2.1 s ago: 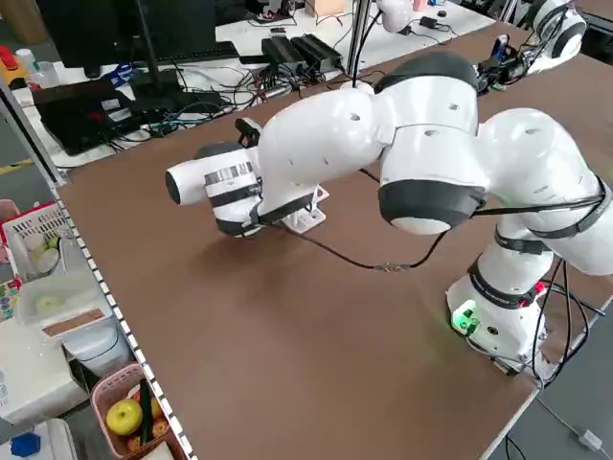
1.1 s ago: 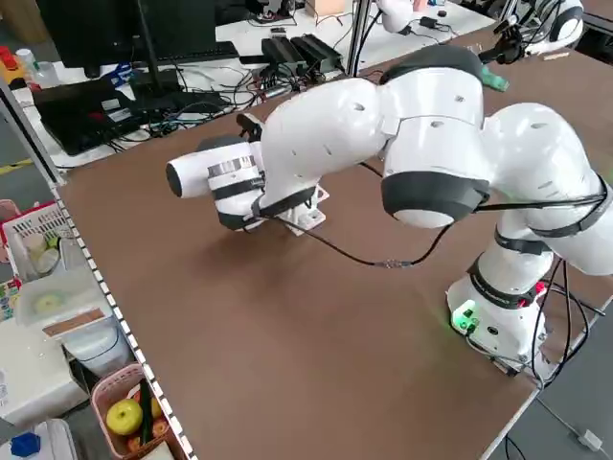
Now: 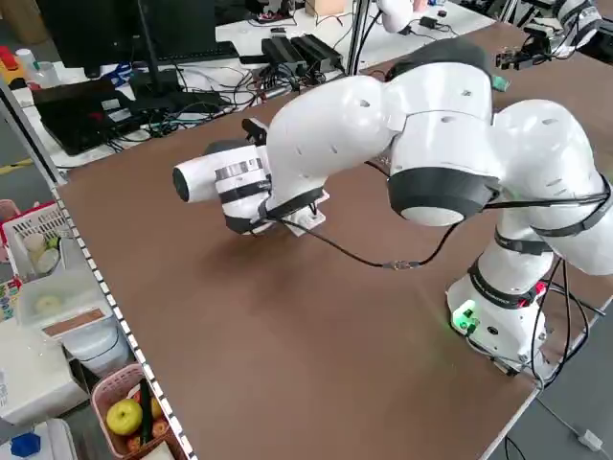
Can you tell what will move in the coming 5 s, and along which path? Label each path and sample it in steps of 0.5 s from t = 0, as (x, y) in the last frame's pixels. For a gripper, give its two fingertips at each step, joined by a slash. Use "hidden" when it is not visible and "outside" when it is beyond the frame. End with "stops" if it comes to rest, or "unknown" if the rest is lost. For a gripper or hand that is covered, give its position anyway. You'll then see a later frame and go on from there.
small clear glass beaker: (501, 57) hidden hidden hidden (533, 86) (536, 88) (540, 91) stops
left gripper: (285, 144)/(308, 155) (285, 115)/(312, 126) (285, 86)/(315, 98) (287, 59)/(320, 70) (296, 40)/(333, 48) (304, 29)/(342, 36) (311, 19)/(349, 25) (319, 13)/(356, 18) outside outside outside
right gripper: (497, 57)/(506, 65) (504, 63)/(513, 71) (511, 68)/(520, 77) (517, 74)/(527, 83) (524, 81)/(534, 90) (527, 85)/(539, 94) (529, 89)/(542, 97) (530, 90)/(545, 99) (529, 90)/(547, 100) (528, 88)/(549, 99) (529, 84)/(551, 94)

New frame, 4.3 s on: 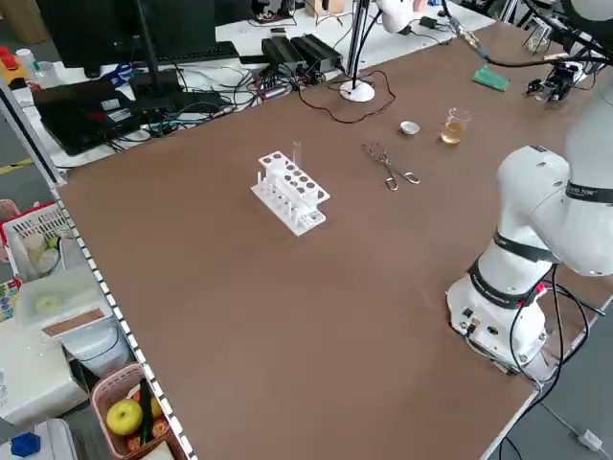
right gripper: (528, 90)/(549, 101) (528, 86)/(551, 96) (529, 81)/(552, 91) (530, 77)/(554, 86) (532, 74)/(556, 82) (534, 72)/(559, 78) (535, 70)/(560, 76) outside outside outside outside

